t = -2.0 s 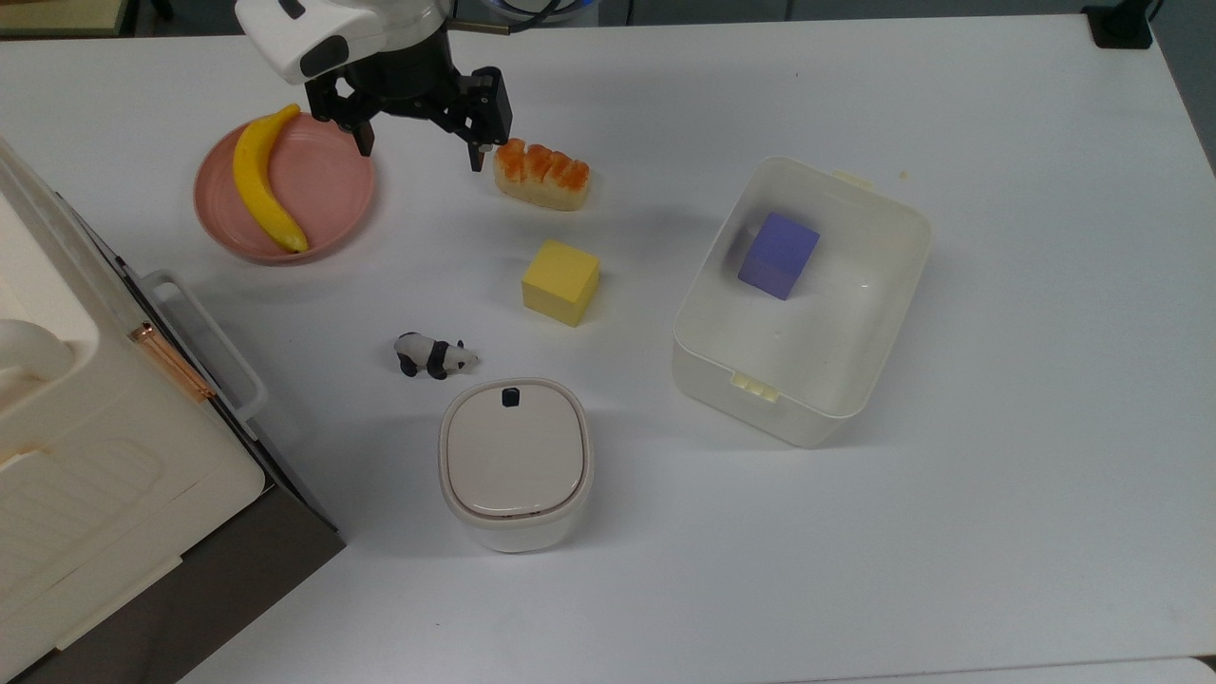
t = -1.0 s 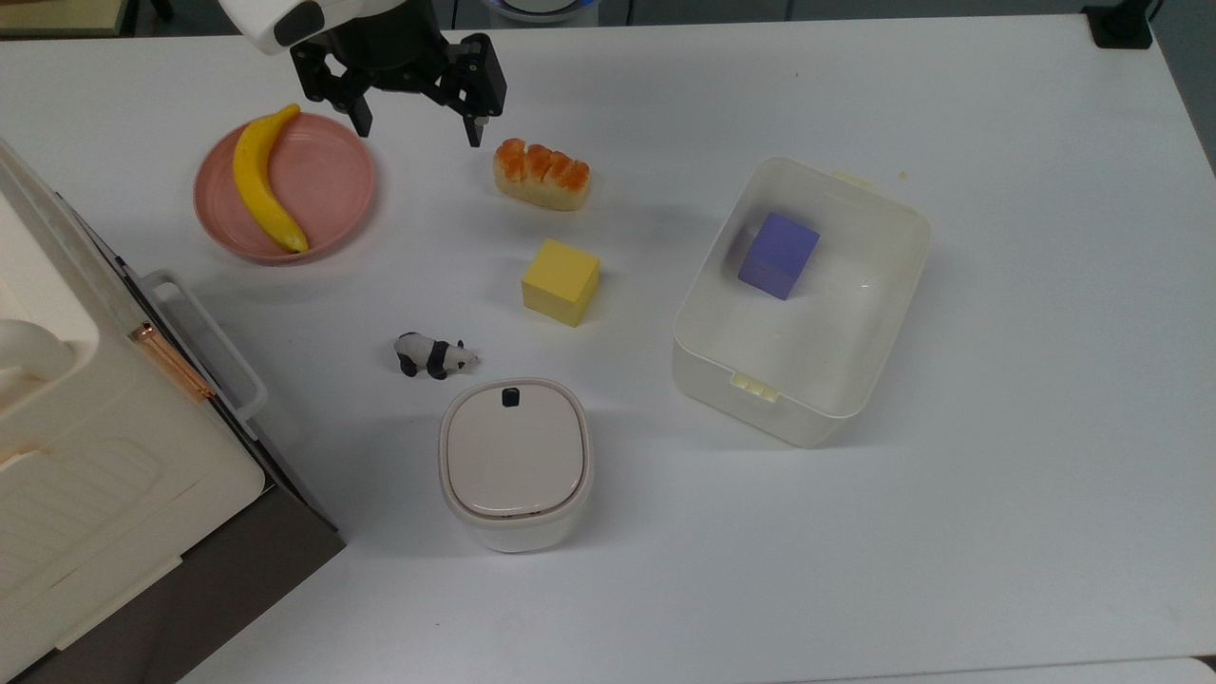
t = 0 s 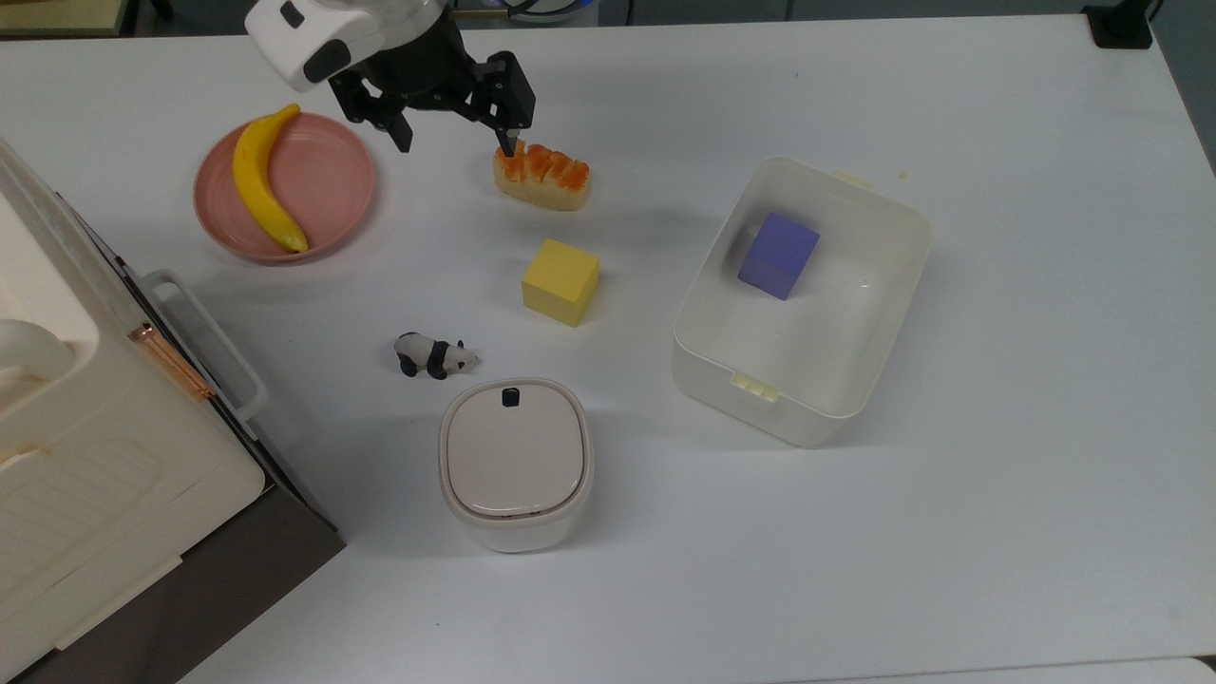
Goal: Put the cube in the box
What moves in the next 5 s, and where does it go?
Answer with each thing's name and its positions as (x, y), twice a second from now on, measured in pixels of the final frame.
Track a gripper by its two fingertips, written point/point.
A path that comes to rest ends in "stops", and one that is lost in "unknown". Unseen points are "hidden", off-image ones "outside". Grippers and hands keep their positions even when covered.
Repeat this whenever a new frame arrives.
yellow cube: (560, 281) (560, 281) (560, 281) (560, 281) (560, 282) (554, 272) (538, 245) (577, 215) (714, 238) (770, 278) (734, 337)
gripper: (411, 145)/(507, 148) (426, 159)/(518, 163) (471, 204)/(555, 213) (507, 248)/(586, 258) (524, 269)/(602, 280) (538, 271)/(589, 276) (514, 238)/(562, 241) (544, 202)/(596, 201) (686, 224)/(742, 220) (753, 268)/(807, 266) (718, 255)/(816, 250)

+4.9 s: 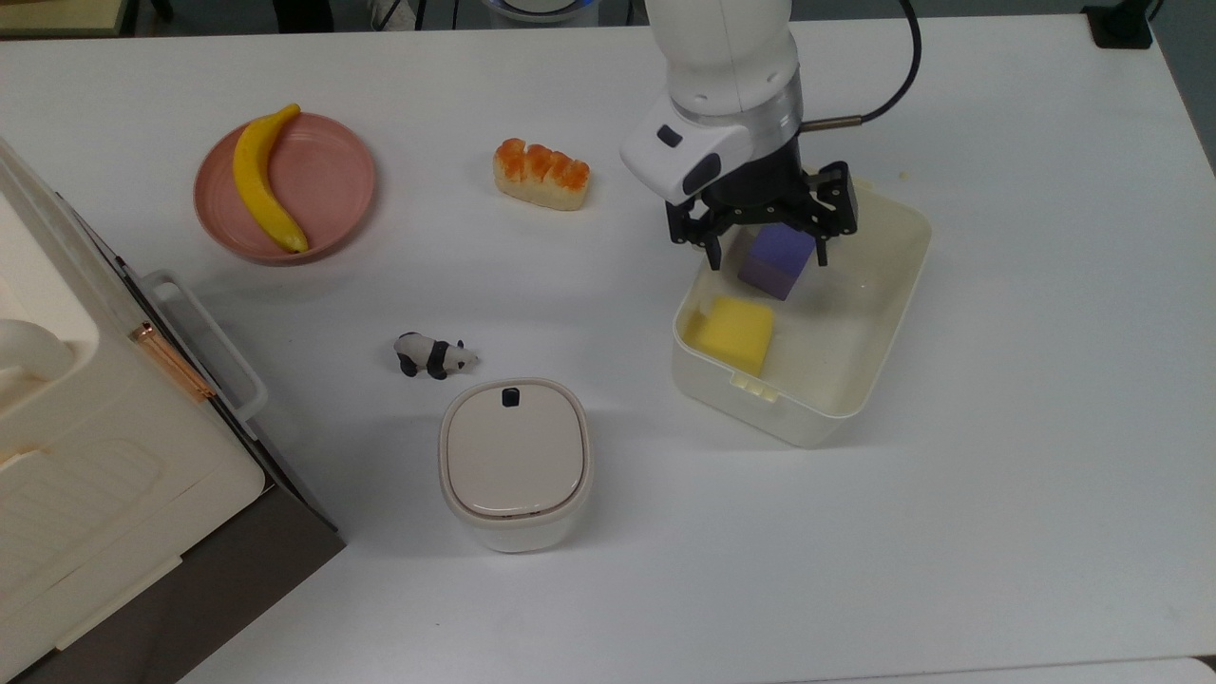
gripper: (725, 261)/(822, 256) (605, 199)/(704, 202) (453, 161)/(552, 173) (403, 156)/(504, 167) stops

